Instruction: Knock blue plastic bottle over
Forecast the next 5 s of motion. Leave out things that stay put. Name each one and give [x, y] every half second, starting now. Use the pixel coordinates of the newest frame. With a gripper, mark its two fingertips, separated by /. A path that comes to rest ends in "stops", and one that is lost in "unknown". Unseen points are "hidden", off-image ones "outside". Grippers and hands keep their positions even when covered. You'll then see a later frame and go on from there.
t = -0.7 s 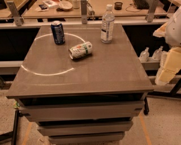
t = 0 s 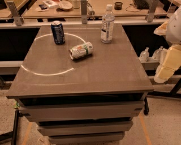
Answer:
robot gripper: [158, 81]/[155, 32] [153, 61]/[155, 20] [148, 42]/[155, 9] [141, 39]/[149, 15] [136, 38]/[147, 18] [133, 38]/[147, 21] [125, 40]/[141, 24] [114, 40]/[131, 25] [106, 39]/[123, 24] [101, 38]/[118, 24] [100, 36]/[117, 24]

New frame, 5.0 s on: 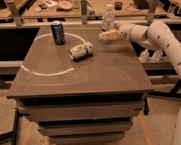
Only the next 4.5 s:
clear plastic bottle with blue label: [107, 25] [107, 25] [108, 25] [109, 22] [111, 13] [113, 12] [117, 22] [121, 32] [118, 40] [115, 45]
robot gripper: [100, 36]/[117, 24] [99, 34]/[114, 23] [100, 31]/[111, 23] [103, 26]/[110, 21] [105, 19]/[112, 13] [108, 19]/[114, 11] [115, 30]/[118, 21] [121, 40]/[121, 30] [119, 47]/[118, 37] [117, 52]/[115, 42]

